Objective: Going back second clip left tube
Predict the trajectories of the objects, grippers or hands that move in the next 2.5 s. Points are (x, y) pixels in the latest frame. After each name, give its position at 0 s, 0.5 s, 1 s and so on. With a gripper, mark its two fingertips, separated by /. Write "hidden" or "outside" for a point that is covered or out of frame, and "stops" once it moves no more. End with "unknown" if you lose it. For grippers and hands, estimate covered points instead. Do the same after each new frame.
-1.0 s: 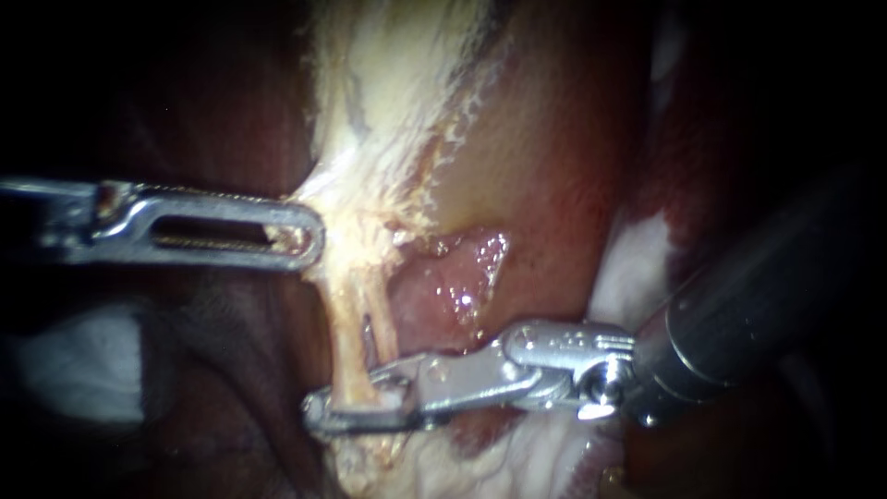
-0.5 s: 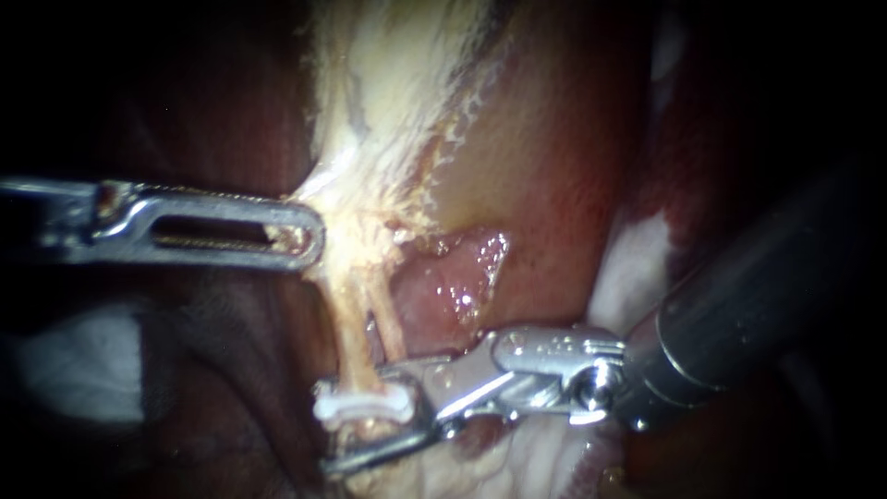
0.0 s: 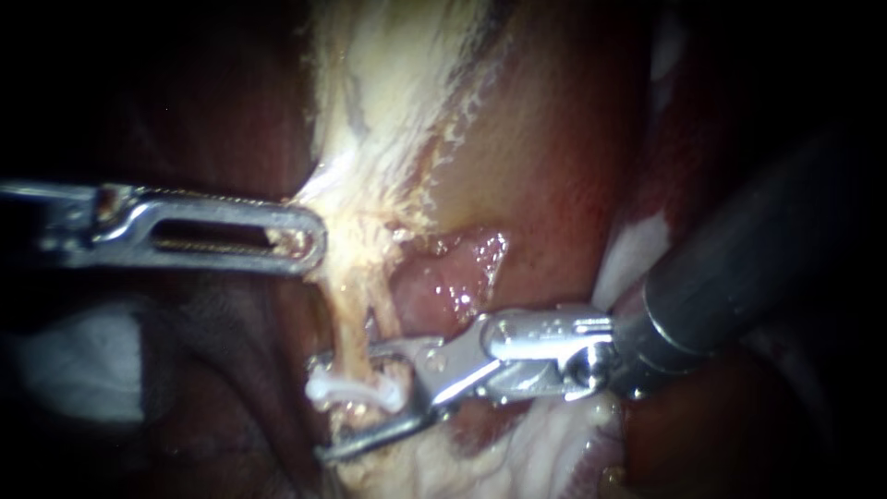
white surgical clip: (355, 390) (366, 392) (372, 394) (379, 396) (388, 397) (403, 394)
pale gallbladder with duct and artery: (385, 144) (387, 144) (391, 146) (396, 148) (407, 150) (437, 150)
left gripper: (326, 243)/(319, 234) (324, 243)/(317, 234) (336, 245)/(328, 237) (347, 248)/(339, 239) (368, 247)/(360, 238) (414, 236)/(406, 227)
right gripper: (310, 365)/(319, 455) (335, 360)/(344, 449) (409, 324)/(420, 421) (483, 288)/(496, 393) (542, 259)/(557, 370) (541, 259)/(556, 370)

